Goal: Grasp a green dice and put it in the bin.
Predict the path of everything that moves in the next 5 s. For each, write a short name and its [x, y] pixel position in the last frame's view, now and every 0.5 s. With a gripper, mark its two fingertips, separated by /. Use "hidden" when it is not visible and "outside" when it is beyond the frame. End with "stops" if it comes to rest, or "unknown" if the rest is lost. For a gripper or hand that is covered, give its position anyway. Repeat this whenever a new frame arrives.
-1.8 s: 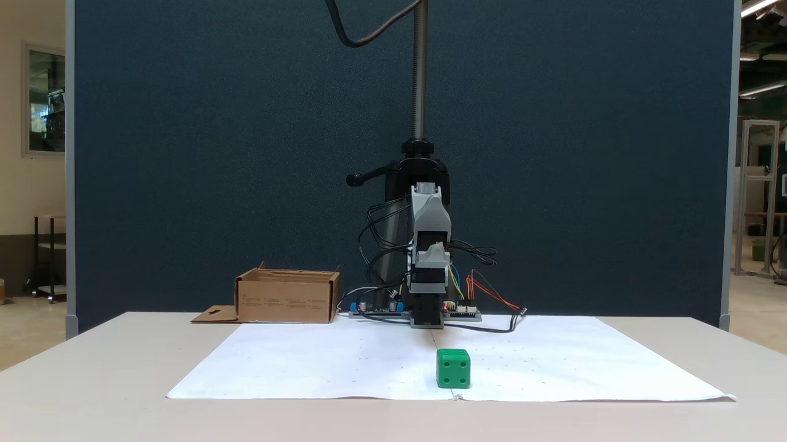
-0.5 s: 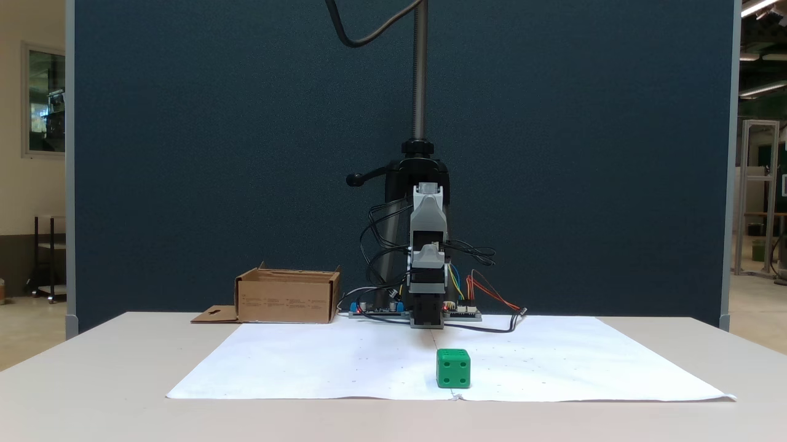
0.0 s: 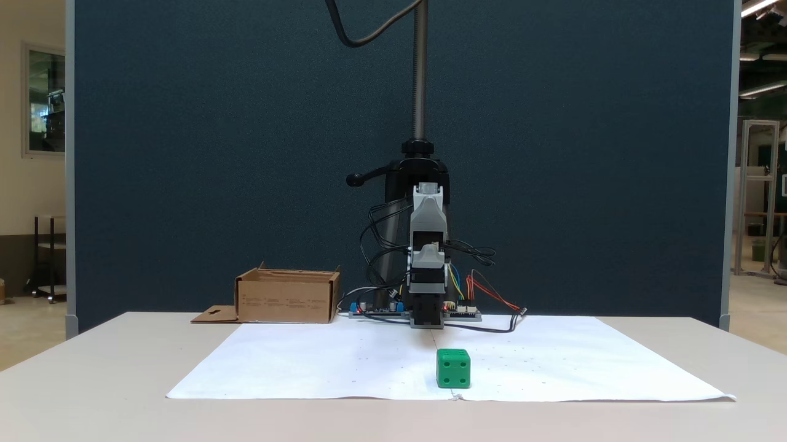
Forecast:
gray robot gripper: [428, 203]/[429, 247] [427, 193]/[427, 248] [430, 112]/[428, 172] [437, 165]/[434, 206] [445, 204]/[441, 230] [452, 232]/[447, 247] [455, 255]/[449, 261] [458, 276]/[451, 275] [458, 289]/[452, 286] [459, 302]/[453, 297] [459, 318]/[453, 312]

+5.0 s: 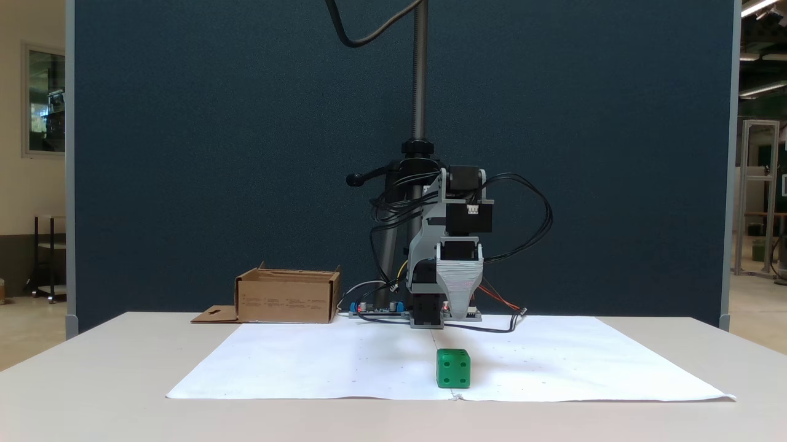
green dice: [454, 368] [454, 368] [454, 368] [454, 368] [454, 368] [454, 368] [454, 368] [454, 368] [454, 370] [449, 369] [435, 311]
gray robot gripper: [459, 318]/[453, 312] [454, 327]/[449, 320] [454, 340]/[449, 333] [455, 360]/[450, 350] [454, 377]/[449, 364] [450, 388]/[446, 373] [448, 393]/[445, 377] [448, 393]/[445, 377] [450, 390]/[446, 378] [445, 390]/[441, 377] [430, 327]/[429, 321]

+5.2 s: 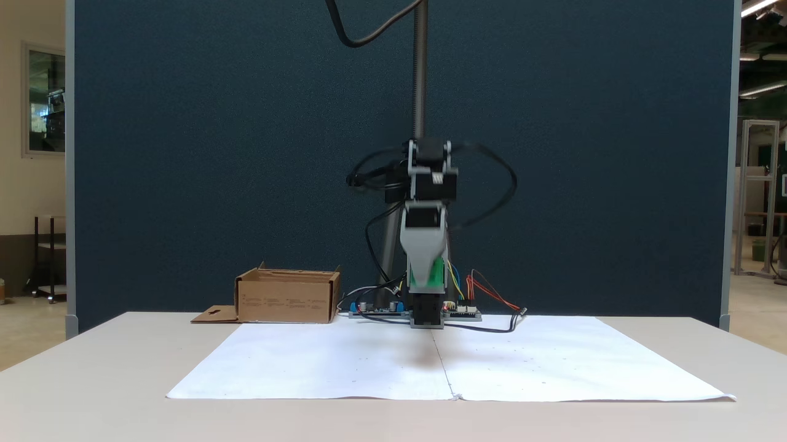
green dice: [427, 273] [400, 246] [346, 238] [293, 231] hidden hidden hidden hidden hidden hidden hidden
gray robot gripper: [422, 286]/[423, 284] [389, 255]/[397, 257] [331, 246]/[351, 249] [274, 237]/[305, 242] [273, 246]/[308, 251] [271, 256]/[312, 261] [272, 236]/[314, 249] [288, 215]/[326, 236] [363, 213]/[381, 242] [415, 216]/[418, 255] [426, 213]/[425, 265]

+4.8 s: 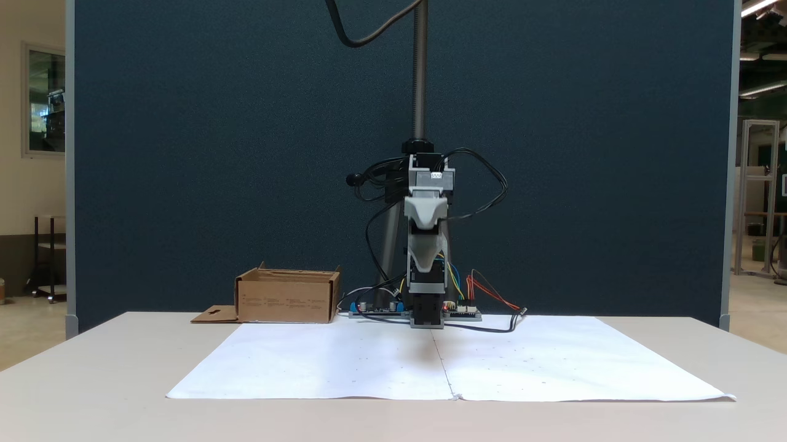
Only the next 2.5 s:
gray robot gripper: [425, 222]/[424, 269] [427, 200]/[425, 260] [428, 252]/[426, 309] [428, 262]/[428, 314] [430, 203]/[430, 249] [429, 199]/[429, 244]

